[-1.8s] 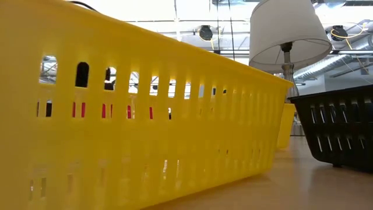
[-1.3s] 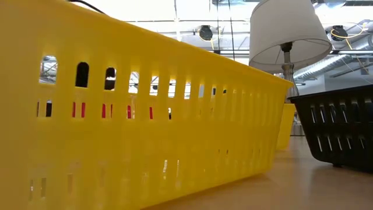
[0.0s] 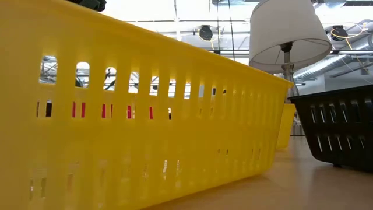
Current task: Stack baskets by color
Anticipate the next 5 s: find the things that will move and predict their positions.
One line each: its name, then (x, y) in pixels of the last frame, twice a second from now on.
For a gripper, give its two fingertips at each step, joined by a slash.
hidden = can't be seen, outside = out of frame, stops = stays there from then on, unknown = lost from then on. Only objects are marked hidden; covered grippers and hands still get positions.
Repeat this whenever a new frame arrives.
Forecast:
black slotted plastic basket: (345, 127) (345, 127) (345, 127) (352, 124) (359, 82) (341, 61) (294, 6) (232, 5) (220, 15) (215, 21) (211, 27)
left gripper: (111, 52)/(99, 52) (111, 52)/(99, 52) (111, 51)/(99, 51) (112, 46)/(101, 46) (124, 26)/(115, 26) (140, 20)/(134, 19) (141, 16)/(135, 16) (118, 5)/(112, 3) outside outside (186, 4)/(179, 3)

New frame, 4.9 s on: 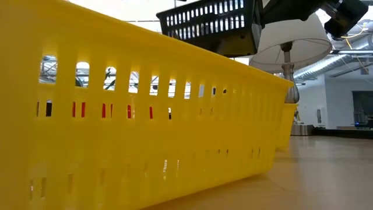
black slotted plastic basket: (211, 27) (210, 28) (208, 34) (204, 43) (201, 51) (204, 57) (210, 64) (209, 65) (209, 67) (207, 67) (200, 68)
left gripper: (186, 1)/(180, 0) (184, 18)/(176, 17) (184, 29)/(177, 28) (185, 37)/(180, 37) (186, 44)/(182, 45) (184, 45)/(180, 46) (189, 50)/(185, 50) (188, 50)/(184, 50) (190, 48)/(185, 47) (180, 38)/(174, 37) (129, 39)/(122, 39)
right gripper: (252, 26)/(254, 22) (250, 27)/(252, 23) (245, 23)/(247, 19) (239, 15)/(238, 11) (232, 7)/(230, 4) (213, 16)/(211, 13) (219, 41)/(216, 38) (219, 56)/(215, 54) (220, 59)/(217, 58) (219, 59)/(216, 58) (210, 59)/(207, 58)

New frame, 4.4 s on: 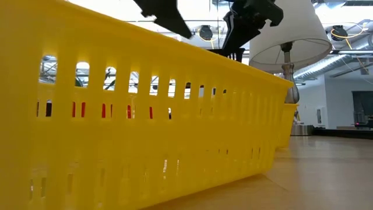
black slotted plastic basket: (209, 67) (200, 68) (197, 71) (193, 75) (192, 81) (190, 87) (190, 94) (191, 101) (191, 109) hidden hidden
left gripper: (191, 37)/(186, 37) (133, 38)/(125, 38) (116, 42)/(107, 42) (103, 45)/(94, 45) (107, 48)/(98, 48) (111, 52)/(102, 52) stops
right gripper: (221, 59)/(218, 58) (212, 58)/(209, 57) (205, 62)/(202, 60) (199, 66)/(196, 64) (198, 73)/(195, 72) (197, 80)/(194, 79) (198, 87)/(195, 85) (198, 93)/(196, 92) (199, 99)/(196, 98) (201, 104)/(198, 103) (203, 107)/(200, 106)

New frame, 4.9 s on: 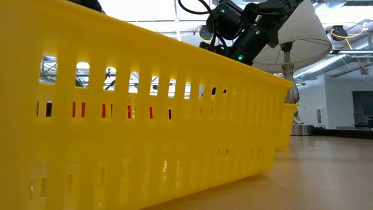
right gripper: (203, 107)/(200, 106) (204, 108)/(201, 107) (206, 109)/(203, 108) (207, 110)/(204, 109) (207, 110)/(204, 109) (214, 111)/(205, 109) (230, 102)/(220, 100) (228, 103)/(219, 101) (226, 104)/(218, 102) (226, 109)/(219, 107) (227, 114)/(221, 113)

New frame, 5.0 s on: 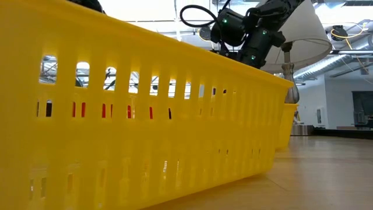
right gripper: (227, 114)/(221, 113) (227, 117)/(221, 115) (227, 113)/(221, 111) (227, 109)/(221, 107) (225, 110)/(220, 109) (223, 110)/(217, 109) (202, 115)/(197, 113) (177, 121)/(173, 120) (180, 121)/(175, 119) (197, 125)/(192, 123) (196, 123)/(192, 121)

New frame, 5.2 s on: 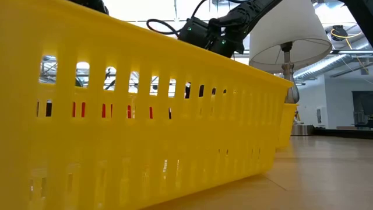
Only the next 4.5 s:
left gripper: (117, 50)/(108, 50) (117, 50)/(108, 50) (117, 50)/(108, 50) (117, 50)/(109, 50) (118, 50)/(109, 50) (118, 50)/(109, 50) (121, 47)/(112, 47) (131, 37)/(122, 37) (144, 23)/(137, 23) (160, 9)/(156, 12)
right gripper: (195, 121)/(190, 119) (189, 113)/(184, 112) (194, 110)/(189, 108) (204, 109)/(200, 107) (212, 111)/(208, 109) (215, 116)/(210, 115) (209, 112)/(205, 111) (199, 83)/(194, 81) (242, 51)/(238, 48) (284, 59)/(279, 55)

